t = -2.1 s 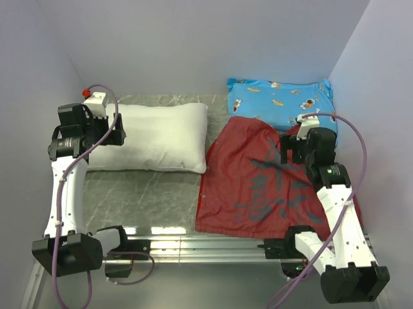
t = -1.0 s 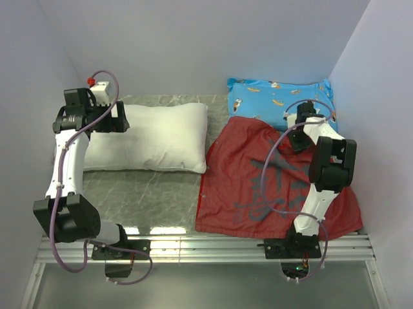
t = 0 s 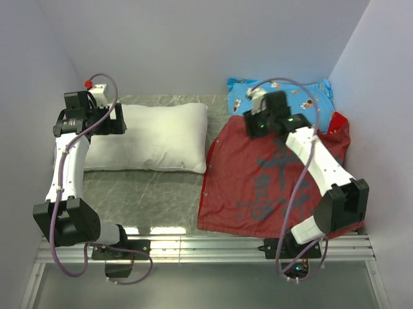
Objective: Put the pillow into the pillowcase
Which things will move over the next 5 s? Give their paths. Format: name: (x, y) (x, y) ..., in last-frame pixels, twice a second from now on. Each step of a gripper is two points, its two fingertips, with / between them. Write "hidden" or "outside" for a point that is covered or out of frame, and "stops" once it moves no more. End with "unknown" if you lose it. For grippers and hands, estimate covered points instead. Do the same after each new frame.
robot's left gripper: (103, 127)/(126, 127) (102, 131)/(125, 131) (103, 133)/(125, 133) (103, 134)/(125, 133) (100, 136)/(123, 135) (100, 139)/(123, 138) (99, 141)/(122, 140) (98, 141)/(122, 140) (100, 141)/(124, 140) (103, 140)/(126, 140) (107, 136)/(128, 138)
robot's right gripper: (248, 134)/(257, 129) (238, 180)/(246, 176) (272, 184)/(283, 178) (229, 147)/(242, 144) (215, 159)/(222, 158) (213, 162)/(220, 162) (211, 164)/(215, 164) (217, 165)/(217, 165) (234, 159)/(234, 159) (246, 170)/(250, 171) (241, 170)/(245, 170)

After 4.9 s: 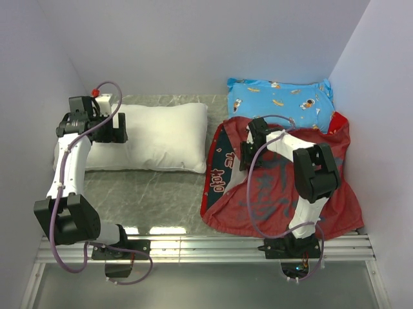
white pillow: (134, 138) (134, 138) (134, 139) (136, 148) (147, 161) (167, 160) (171, 151) (173, 145) (173, 145) (173, 145) (170, 143)
robot's left gripper: (105, 137)/(127, 138) (148, 114)/(159, 131) (165, 127)/(168, 142) (160, 147)/(160, 147) (171, 166)/(171, 166) (198, 155)/(198, 156) (209, 133)/(210, 134) (194, 124)/(199, 144) (204, 158)/(201, 182) (226, 161)/(221, 185) (236, 160)/(236, 160)
robot's right gripper: (241, 169)/(247, 170) (242, 168)/(242, 168) (242, 167)/(242, 167) (241, 162)/(241, 162) (239, 158)/(239, 158) (237, 163)/(237, 163) (240, 166)/(240, 166) (242, 167)/(250, 169) (249, 182)/(262, 186) (246, 186)/(249, 187) (243, 179)/(243, 179)

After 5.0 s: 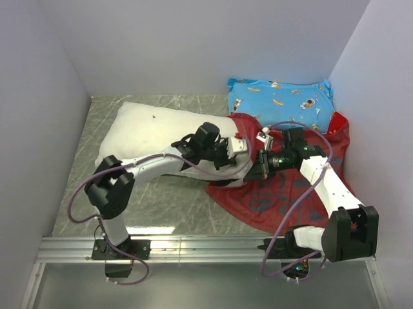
white pillow: (170, 143) (169, 146) (173, 154) (174, 155) (174, 155) (174, 156) (174, 157) (171, 161) (168, 161) stops
red pillowcase: (284, 175) (283, 177) (285, 182) (285, 183) (285, 183) (285, 183) (285, 183) (284, 171) (284, 168) stops
robot's left gripper: (235, 161)/(236, 161) (226, 181)/(226, 182) (195, 148)/(198, 170) (199, 114)/(206, 132) (200, 113)/(206, 132) (202, 121)/(205, 140) (206, 148)/(206, 148) (206, 138)/(206, 138) (184, 119)/(192, 131) (179, 143)/(188, 166) (181, 157)/(191, 180)
robot's right gripper: (244, 180)/(244, 180) (235, 164)/(235, 164) (229, 175)/(235, 174) (236, 107)/(248, 105) (233, 137)/(242, 135) (233, 137)/(240, 135) (222, 133)/(222, 133) (190, 112)/(190, 112) (222, 106)/(233, 109) (237, 175)/(248, 169) (230, 185)/(243, 179)

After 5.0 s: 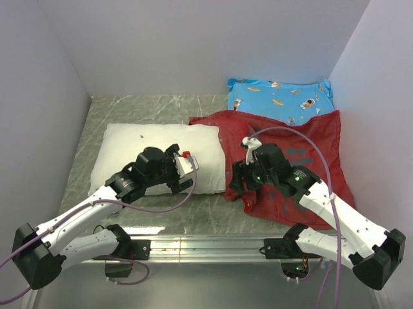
white pillow: (165, 160) (165, 161) (150, 164) (124, 170) (126, 170) stops
red pillowcase: (284, 168) (284, 168) (275, 168) (261, 167) (259, 165) (258, 165) (258, 164) (250, 157) (227, 138) stops
robot's left gripper: (181, 157)/(191, 180) (174, 124)/(186, 145) (170, 154)/(170, 154) (140, 153)/(140, 153) (143, 155)/(143, 155) (144, 154)/(144, 154) (144, 154)/(144, 154) (143, 155)/(143, 155) (143, 156)/(143, 156) (144, 155)/(144, 155) (142, 150)/(155, 162)
robot's right gripper: (230, 185)/(243, 179) (236, 139)/(254, 137) (206, 153)/(208, 152) (160, 143)/(161, 142) (237, 106)/(253, 104) (290, 129)/(308, 121) (276, 135)/(284, 122) (267, 107)/(267, 107) (220, 68)/(224, 61) (251, 98)/(265, 83) (218, 165)/(225, 159)

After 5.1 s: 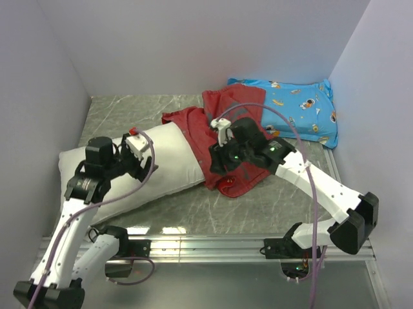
white pillow: (129, 172) (129, 172) (127, 173) (140, 171) (146, 170) (147, 168) (148, 166) (148, 161) (145, 157) (141, 161) (144, 173)
red pillowcase: (228, 140) (228, 140) (228, 140) (230, 134) (232, 132) (234, 131) (234, 130) (235, 132) (232, 132) (228, 133) (232, 146)
robot's left gripper: (144, 151)/(158, 166) (150, 166)/(162, 186) (165, 176)/(166, 176) (176, 157)/(176, 158) (167, 141)/(167, 141) (170, 137)/(170, 137) (170, 136)/(170, 136) (167, 126)/(167, 126) (165, 124)/(165, 124) (158, 116)/(158, 116) (173, 168)/(174, 168)
robot's right gripper: (210, 170)/(219, 163) (199, 171)/(205, 167) (190, 166)/(190, 166) (185, 145)/(185, 145) (183, 132)/(188, 128) (222, 146)/(231, 141) (215, 143)/(220, 141) (170, 151)/(170, 151) (174, 121)/(174, 121) (170, 132)/(171, 132) (187, 186)/(191, 183)

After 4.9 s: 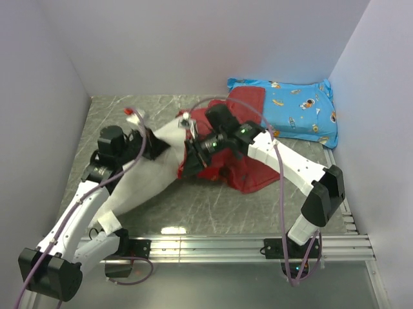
white pillow: (143, 169) (146, 185) (145, 187) (146, 189) (151, 183) (156, 177) (158, 175) (161, 171) (159, 172) stops
red pillowcase: (232, 142) (234, 158) (236, 164) (237, 170) (239, 172) (243, 172) (242, 166) (240, 152) (241, 148) stops
robot's left gripper: (169, 143)/(170, 143) (173, 158)/(179, 178) (138, 122)/(151, 127) (153, 161)/(158, 164) (163, 147)/(163, 147) (168, 147)/(168, 147) (178, 142)/(178, 143) (177, 142)/(177, 142) (158, 137)/(158, 137) (156, 139)/(156, 139) (156, 141)/(156, 141)
robot's right gripper: (181, 177)/(183, 176) (203, 115)/(212, 107) (197, 153)/(206, 146) (204, 164)/(211, 153) (203, 111)/(213, 103) (199, 142)/(207, 138) (189, 125)/(189, 125) (176, 115)/(176, 115) (180, 118)/(188, 116) (209, 136)/(220, 128) (210, 145)/(210, 145)

